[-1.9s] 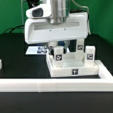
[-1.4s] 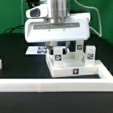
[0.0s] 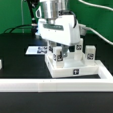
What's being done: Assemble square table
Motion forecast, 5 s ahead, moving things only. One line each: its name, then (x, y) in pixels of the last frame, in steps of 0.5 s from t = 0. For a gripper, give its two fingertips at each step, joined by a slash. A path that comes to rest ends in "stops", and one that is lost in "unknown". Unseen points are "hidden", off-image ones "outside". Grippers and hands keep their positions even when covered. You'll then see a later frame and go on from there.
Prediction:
gripper: (56, 54)/(62, 56) (54, 53)/(70, 55) (52, 54)/(71, 54) (51, 55)/(70, 53) (53, 55)/(66, 53) (56, 55)/(64, 54) (53, 54)/(62, 54) (54, 54)/(60, 55) (54, 53)/(59, 56) (51, 53)/(65, 56) (48, 54)/(67, 55)

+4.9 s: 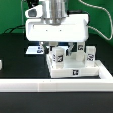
white square tabletop: (72, 65) (72, 65) (72, 65) (72, 65) (73, 65) (74, 65) stops
gripper: (48, 54)/(66, 55) (50, 55)/(69, 54) (48, 55)/(67, 54) (53, 55)/(62, 54) (53, 55)/(62, 54) (53, 54)/(62, 55) (56, 54)/(61, 55) (56, 54)/(61, 56) (52, 54)/(66, 57) (50, 55)/(69, 56) (50, 55)/(69, 55)

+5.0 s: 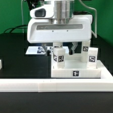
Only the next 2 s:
white table leg: (59, 58) (59, 58) (58, 58) (58, 58) (54, 58)
white square tabletop: (75, 66) (74, 66) (74, 66) (74, 66) (72, 67)
gripper: (50, 55)/(69, 55) (50, 55)/(68, 53) (54, 55)/(62, 54) (54, 55)/(63, 54) (51, 54)/(59, 55)

